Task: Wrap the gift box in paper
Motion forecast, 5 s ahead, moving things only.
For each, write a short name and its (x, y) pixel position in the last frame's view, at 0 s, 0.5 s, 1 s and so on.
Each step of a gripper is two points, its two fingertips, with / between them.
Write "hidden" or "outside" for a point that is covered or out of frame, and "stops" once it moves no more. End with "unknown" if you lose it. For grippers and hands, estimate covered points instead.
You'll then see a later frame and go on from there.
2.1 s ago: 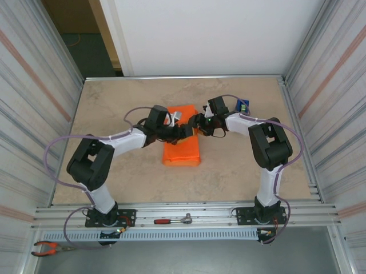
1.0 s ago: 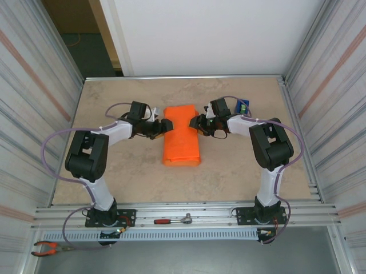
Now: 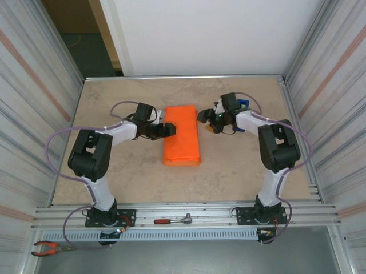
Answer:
piece of clear tape: hidden (241, 119) (241, 119) (241, 119) (241, 118) (241, 120) (239, 128) (237, 128) (223, 128) (191, 122) (193, 127)
robot's right gripper: (197, 120)/(205, 126) (245, 107)/(249, 114) (243, 114)/(246, 120) (242, 116)/(244, 119) (243, 116)/(243, 117) (243, 118)/(243, 119) (241, 127)/(241, 127) (240, 127)/(240, 127) (224, 126)/(224, 126) (193, 123)/(193, 124) (194, 129)/(194, 129)

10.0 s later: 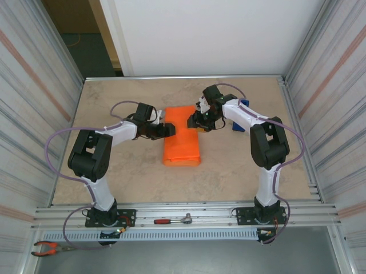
robot's right gripper: (189, 128)/(196, 130) (187, 127)/(196, 129) (186, 127)/(196, 129) (186, 127)/(197, 129) (185, 127)/(197, 129) (184, 125)/(198, 129) (186, 122)/(198, 129) (194, 124)/(208, 130) (203, 124)/(203, 124) (202, 130)/(203, 130) (200, 133)/(200, 133)

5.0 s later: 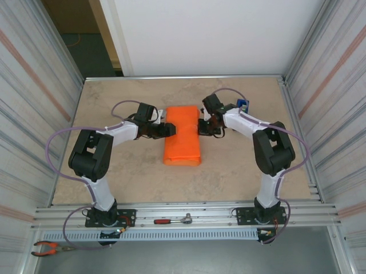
robot's left gripper: (167, 134)/(175, 133) (167, 134)/(175, 133) (167, 134)/(175, 133) (167, 134)/(175, 133) (167, 134)/(176, 132) (162, 119)/(171, 117) (152, 146)/(164, 144) (161, 151)/(172, 150) (160, 152)/(172, 152) (165, 152)/(174, 153) (168, 151)/(173, 151)
robot's right gripper: (200, 133)/(200, 133) (204, 126)/(204, 126) (192, 122)/(192, 122) (194, 126)/(194, 126) (194, 127)/(194, 127) (192, 119)/(201, 122) (194, 146)/(209, 149) (190, 148)/(205, 151) (191, 151)/(205, 154) (193, 148)/(202, 150) (198, 149)/(199, 149)

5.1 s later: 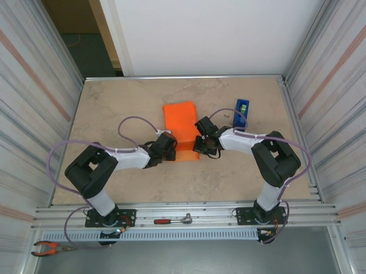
robot's left gripper: (169, 150)/(172, 151) (169, 150)/(171, 150) (169, 150)/(177, 150) (169, 149)/(173, 150) (169, 150)/(172, 150) (165, 152)/(172, 152) (167, 154)/(168, 154) (165, 155)/(167, 155) (159, 150)/(170, 150) stops

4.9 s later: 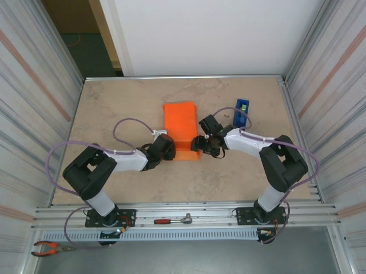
robot's left gripper: (161, 148)/(171, 148) (161, 148)/(172, 148) (161, 148)/(171, 148) (161, 148)/(170, 148) (161, 148)/(170, 148) (161, 148)/(170, 148) (162, 148)/(170, 148) (166, 150)/(171, 150) (162, 150)/(171, 150) (167, 121)/(179, 127) (164, 130)/(174, 139)
robot's right gripper: (194, 148)/(206, 151) (196, 147)/(204, 149) (196, 147)/(204, 149) (195, 147)/(203, 149) (196, 152)/(197, 152) (188, 149)/(203, 153) (191, 145)/(200, 147) stops

